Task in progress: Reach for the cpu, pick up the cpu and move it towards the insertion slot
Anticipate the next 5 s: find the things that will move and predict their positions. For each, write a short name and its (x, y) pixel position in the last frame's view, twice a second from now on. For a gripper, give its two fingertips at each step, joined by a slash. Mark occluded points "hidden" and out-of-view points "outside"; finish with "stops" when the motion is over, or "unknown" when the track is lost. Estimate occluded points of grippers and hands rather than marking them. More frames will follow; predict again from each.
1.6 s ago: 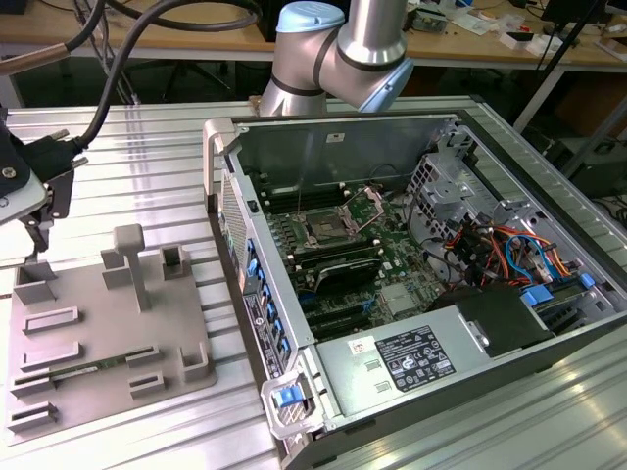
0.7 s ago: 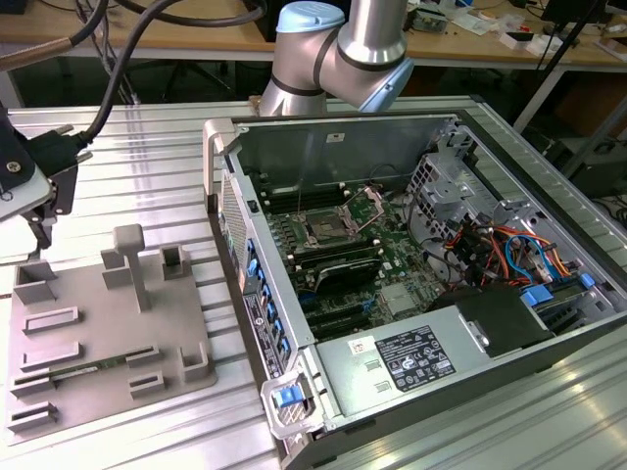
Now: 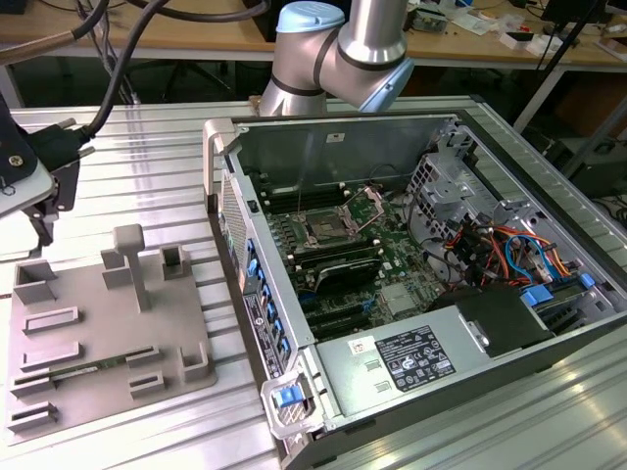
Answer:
silver CPU chip: (9, 236) (16, 235) (21, 233) (23, 232) (25, 230) (27, 228) (29, 227) (32, 227) (35, 226) (38, 225) (40, 225)
gripper: (52, 250)/outside (60, 249)/(1, 259) (63, 248)/(3, 257) (68, 240)/(8, 250) (68, 240)/(8, 249) (69, 240)/(9, 249) (70, 240)/(11, 249) (72, 239)/(13, 249) (74, 239)/(15, 248) (78, 239)/(19, 248) (81, 238)/(23, 247)

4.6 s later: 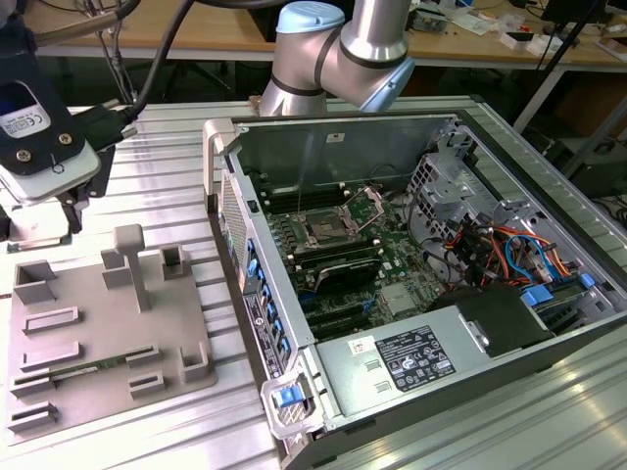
silver CPU chip: (38, 225) (41, 225) (43, 225) (46, 224) (48, 224) (48, 224) (47, 222) (46, 218) (44, 215) stops
gripper: (79, 239)/(20, 248) (82, 238)/(24, 247) (84, 238)/(26, 247) (86, 237)/(28, 246) (87, 237)/(29, 246) (87, 237)/(29, 246) (86, 236)/(28, 245) (85, 232)/(26, 241) (83, 228)/(23, 236) stops

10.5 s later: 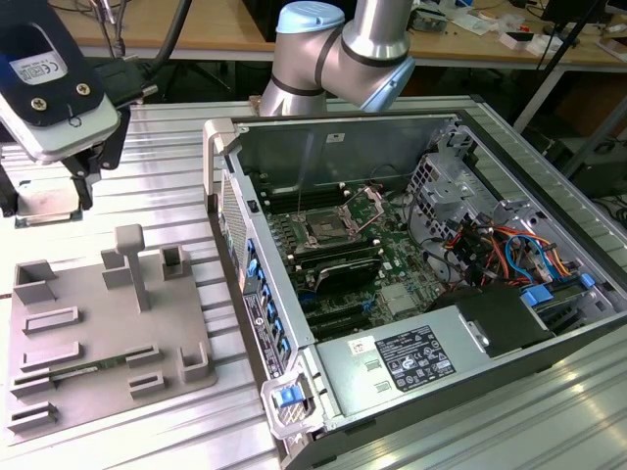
silver CPU chip: (48, 201) (49, 200) (51, 200) (55, 199) (59, 199) (63, 199) (65, 198) (69, 197) (73, 197) stops
gripper: (88, 216)/(27, 224) (90, 216)/(29, 224) (90, 216)/(29, 224) (93, 215)/(32, 224) (99, 215)/(38, 223) (101, 214)/(41, 222) (103, 214)/(43, 222) (106, 213)/(47, 221) (110, 213)/(51, 221) (113, 212)/(54, 220) (115, 212)/(56, 220)

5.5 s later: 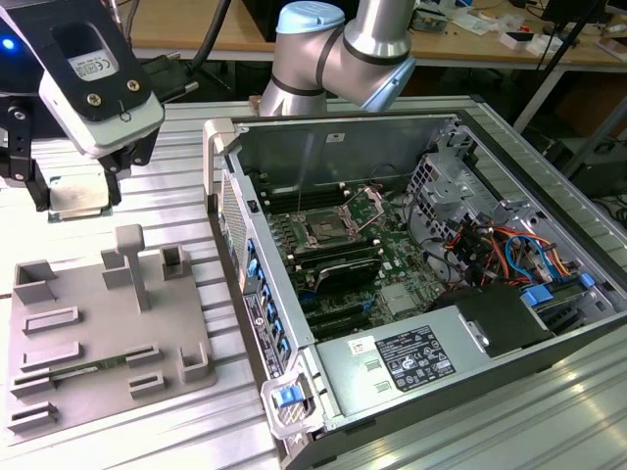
silver CPU chip: (79, 195) (80, 194) (81, 193) (82, 192) (82, 191) (82, 188) (86, 186) (95, 185) (100, 185) (103, 184) (105, 184)
gripper: (115, 211)/(56, 219) (115, 210)/(56, 218) (116, 209)/(57, 216) (117, 208)/(58, 215) (119, 207)/(59, 215) (118, 205)/(59, 213) (121, 203)/(61, 211) (130, 202)/(71, 209) (134, 201)/(76, 209) (136, 201)/(79, 208) (139, 201)/(81, 208)

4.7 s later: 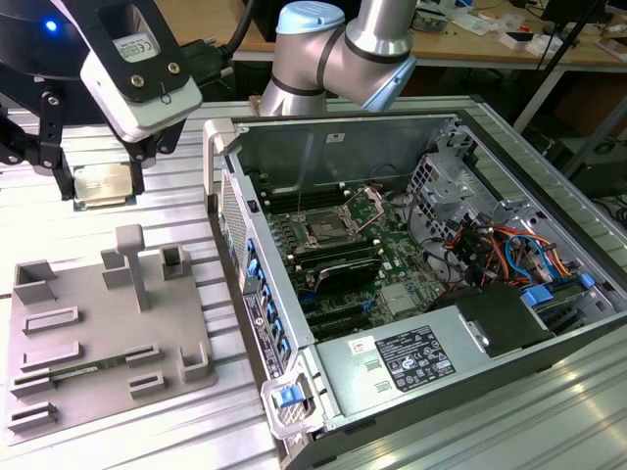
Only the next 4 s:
silver CPU chip: (104, 184) (105, 184) (107, 183) (108, 183) (109, 183) (111, 182) (123, 180) (129, 179) (131, 178)
gripper: (138, 201)/(80, 208) (139, 200)/(82, 208) (141, 200)/(84, 208) (142, 200)/(84, 207) (142, 200)/(84, 207) (144, 198)/(87, 205) (158, 196)/(102, 203) stops

